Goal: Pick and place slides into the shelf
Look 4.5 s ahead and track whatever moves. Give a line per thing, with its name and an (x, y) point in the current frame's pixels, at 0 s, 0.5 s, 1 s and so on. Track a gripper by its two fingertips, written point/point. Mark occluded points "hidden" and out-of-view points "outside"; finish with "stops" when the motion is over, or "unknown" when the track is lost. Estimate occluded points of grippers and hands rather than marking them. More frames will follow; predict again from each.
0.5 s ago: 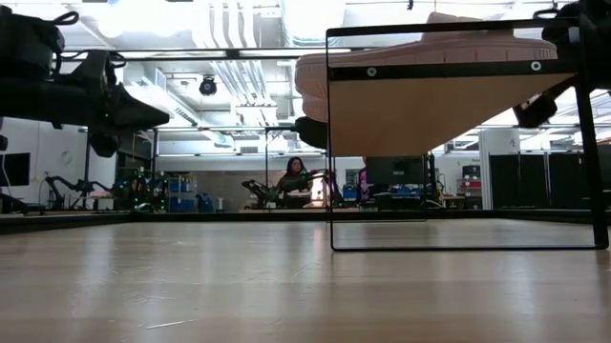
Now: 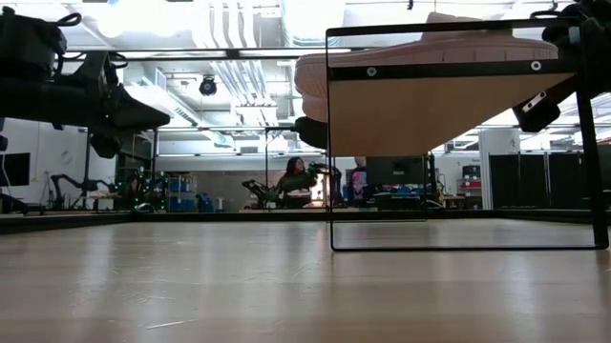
robot's right gripper: (518, 85)/(518, 85) (533, 57)/(533, 57) (534, 77)/(534, 77) stops

